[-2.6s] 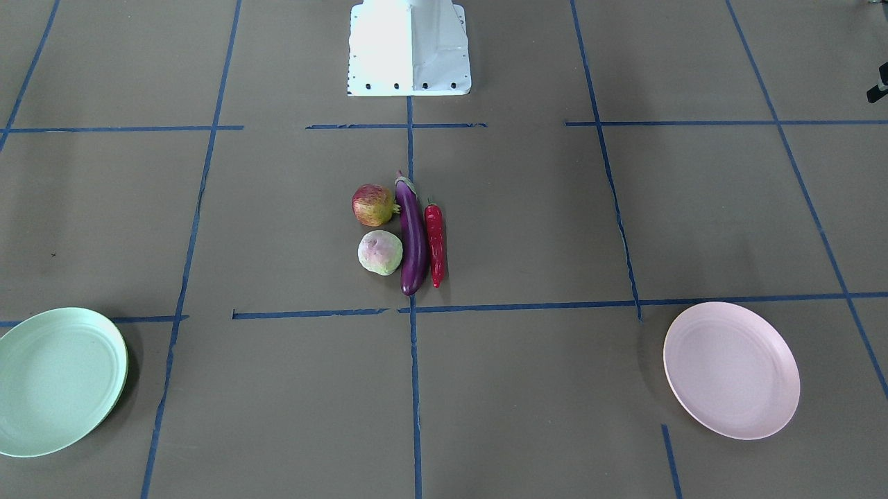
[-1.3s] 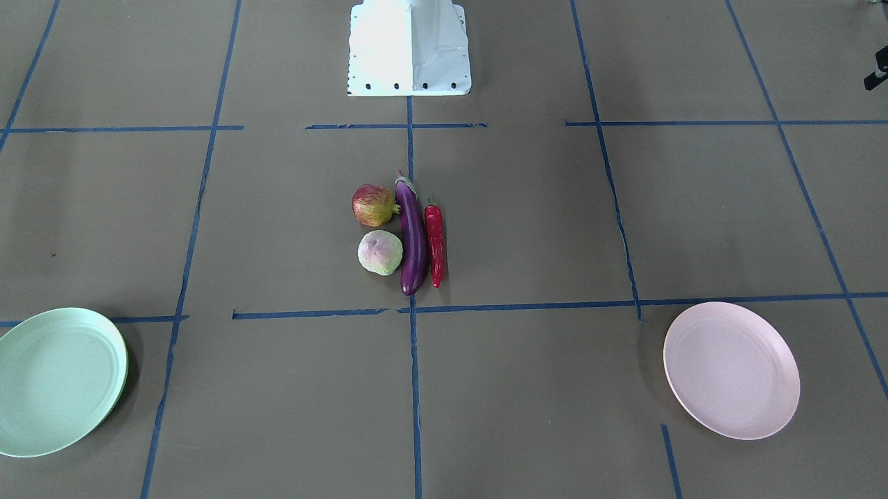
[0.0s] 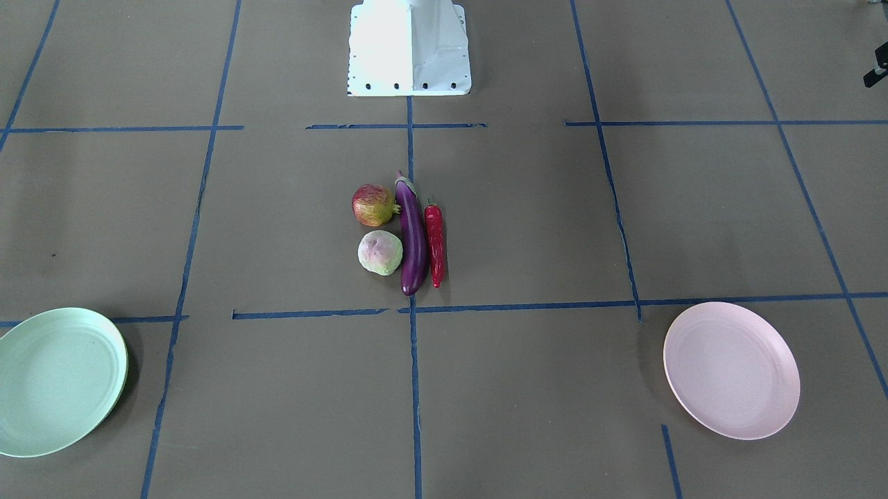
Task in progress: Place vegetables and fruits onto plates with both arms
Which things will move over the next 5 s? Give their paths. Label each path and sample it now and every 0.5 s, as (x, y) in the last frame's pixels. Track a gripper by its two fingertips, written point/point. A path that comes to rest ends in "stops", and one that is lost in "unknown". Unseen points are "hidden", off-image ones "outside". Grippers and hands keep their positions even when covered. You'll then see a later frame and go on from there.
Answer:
red-yellow pomegranate: (373, 205) (373, 205) (373, 205) (373, 205) (373, 205) (373, 205) (361, 210) (313, 229) (265, 248) (181, 295) (78, 356)
robot's left gripper: outside/(868, 84) outside/(861, 82) outside/(858, 79) outside/(856, 79) outside/(856, 80) outside/(847, 84) outside/(844, 85) outside/(844, 86) (822, 126)/(776, 119) (634, 161)/(586, 159) (497, 182)/(451, 182)
robot's right gripper: outside outside (81, 191)/(21, 203) (289, 186)/(234, 188) (391, 196)/(343, 189) (399, 212)/(354, 202) (392, 211)/(351, 201) (386, 214)/(347, 204) (329, 237)/(286, 226) (157, 316)/(100, 309) (48, 383)/outside

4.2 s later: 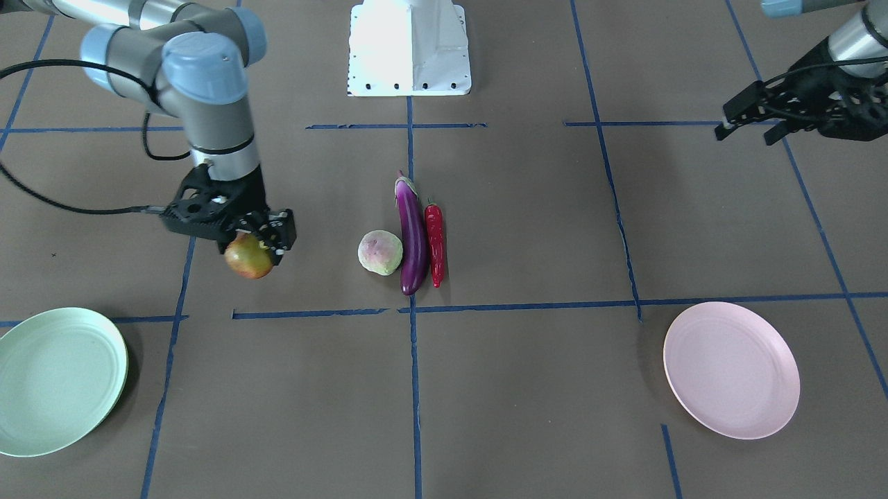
red-yellow pomegranate: (248, 255) (145, 316) (42, 377) (11, 395) (12, 396) (12, 398) (11, 410) stops
purple eggplant: (412, 237) (412, 237) (412, 237) (411, 237) (409, 237) (418, 241) (507, 277) (596, 326) (684, 375) (766, 420) (766, 420)
red chili pepper: (436, 244) (436, 244) (436, 244) (442, 241) (451, 237) (459, 233) stops
robot's left gripper: (766, 141)/(719, 136) (570, 170)/(523, 169) (474, 184)/(428, 184) (437, 191)/(391, 192) (429, 194)/(389, 196) (409, 193)/(392, 195) (485, 230)/(469, 236) (651, 302)/(639, 310) (751, 357)/(737, 368) (772, 349)/(733, 381) (733, 351)/(693, 380)
robot's right gripper: (279, 261)/(232, 252) (99, 344)/(36, 339) (42, 391)/outside (52, 400)/outside (80, 367)/(13, 372) (155, 327)/(98, 329) (296, 278)/(247, 275) (381, 246)/(335, 241) (409, 236)/(363, 228) (402, 256)/(357, 244) (398, 258)/(356, 247)

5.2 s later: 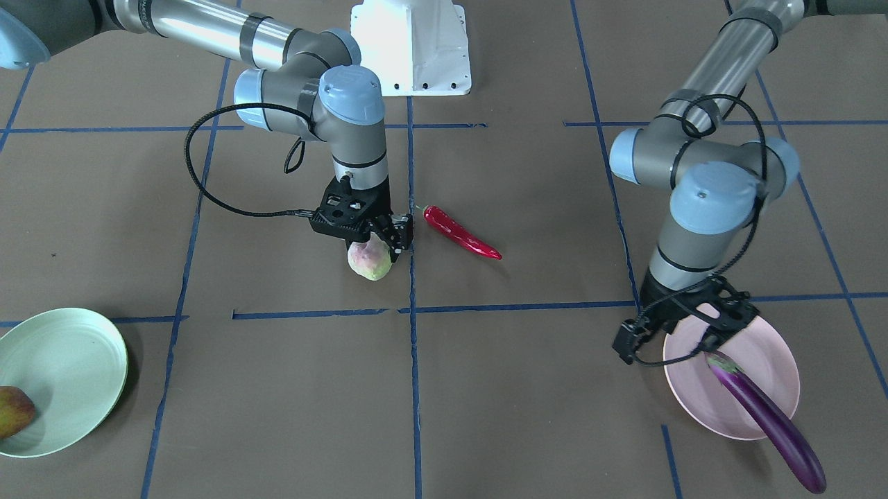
pale green-pink peach: (370, 256) (264, 301) (142, 351) (70, 376) (64, 388) (57, 402) (49, 416) (44, 424) stops
red chili pepper: (459, 233) (459, 233) (459, 233) (457, 236) (474, 254) (562, 306) (653, 359) (708, 392) stops
robot's left gripper: (672, 334)/(633, 362) (519, 266)/(490, 294) (486, 230)/(462, 262) (475, 239)/(462, 254) (488, 262)/(481, 270) (625, 318)/(617, 326) (747, 369)/(739, 378) (761, 373)/(730, 404) (743, 310)/(705, 333) (809, 214)/(757, 212) (872, 162)/(821, 149)
robot's right gripper: (391, 261)/(352, 251) (293, 302)/(247, 292) (172, 349)/(116, 341) (100, 372)/(40, 363) (82, 384)/(22, 376) (113, 345)/(48, 342) (138, 309)/(77, 307) (144, 275)/(86, 274) (86, 198)/(25, 193) outside outside

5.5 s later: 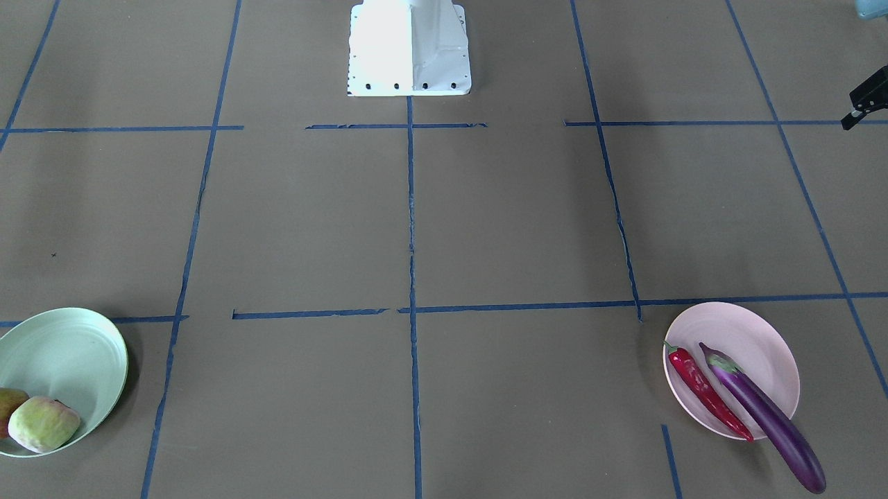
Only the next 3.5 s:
robot's left gripper: outside/(847, 128) outside/(863, 121) outside/(859, 109) outside/(847, 99) stops

